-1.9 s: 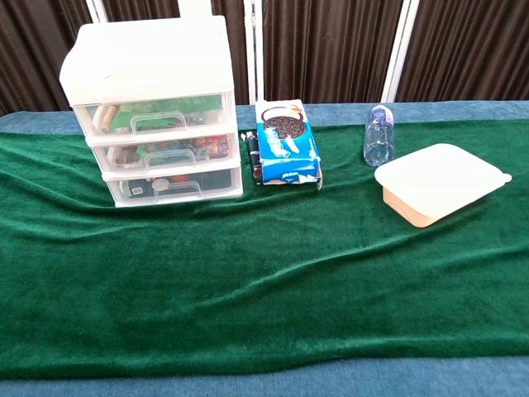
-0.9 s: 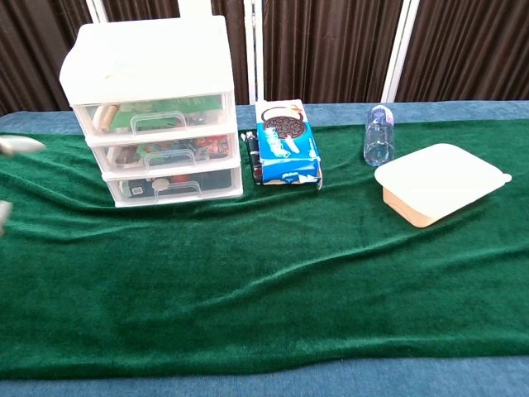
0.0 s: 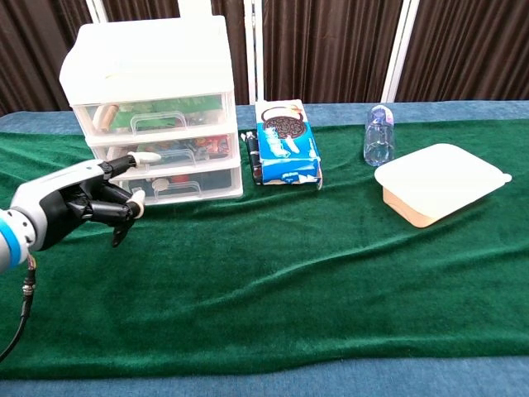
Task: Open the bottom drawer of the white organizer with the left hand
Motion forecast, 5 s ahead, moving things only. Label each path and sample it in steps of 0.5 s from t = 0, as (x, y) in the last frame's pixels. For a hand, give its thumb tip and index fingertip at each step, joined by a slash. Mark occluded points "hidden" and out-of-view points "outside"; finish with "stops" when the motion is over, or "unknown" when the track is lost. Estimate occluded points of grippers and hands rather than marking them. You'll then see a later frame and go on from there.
clear drawer with colorful small items: (166, 152) (166, 152) (166, 152) (166, 152) (166, 152) (166, 152) (167, 152) (168, 155) (170, 160) stops
left robot hand: (141, 192)/(160, 157) (160, 194)/(176, 163) (158, 188)/(172, 161) (160, 184)/(174, 161) (169, 183)/(182, 162) (177, 182)/(190, 162) (180, 183)/(194, 165) (182, 188)/(197, 169) (183, 194)/(200, 174) (179, 198)/(200, 178) (168, 200)/(191, 179)

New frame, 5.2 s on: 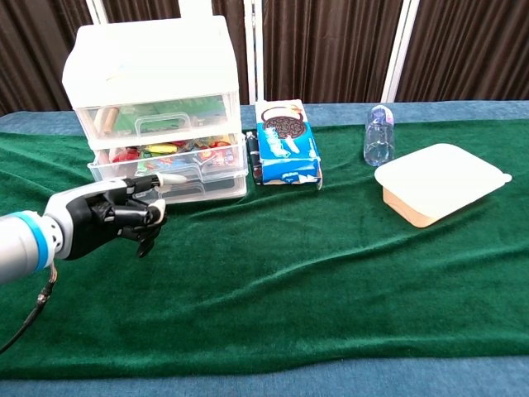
clear drawer with colorful small items: (169, 164) (169, 164) (169, 164) (169, 164) (169, 164) (169, 164) (171, 168) (173, 173) (175, 175) stops
left robot hand: (162, 200)/(186, 179) (126, 213)/(163, 168) (83, 183)/(120, 127) (83, 174)/(114, 128) (122, 179)/(146, 142) (135, 182)/(159, 153) (141, 180)/(166, 171) (143, 184)/(171, 178) (146, 189)/(174, 181) (148, 193)/(176, 184) (149, 194)/(178, 184)

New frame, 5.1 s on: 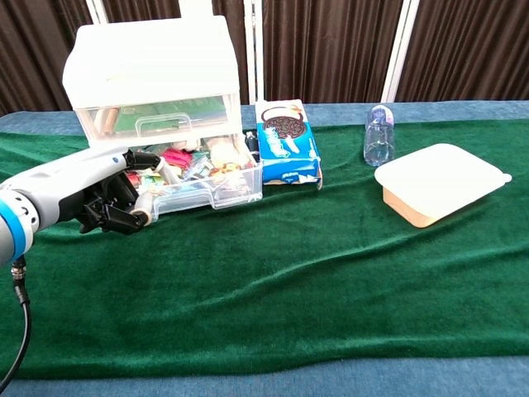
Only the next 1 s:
left robot hand: (149, 194)/(178, 184) (145, 189)/(174, 149) (111, 170)/(143, 109)

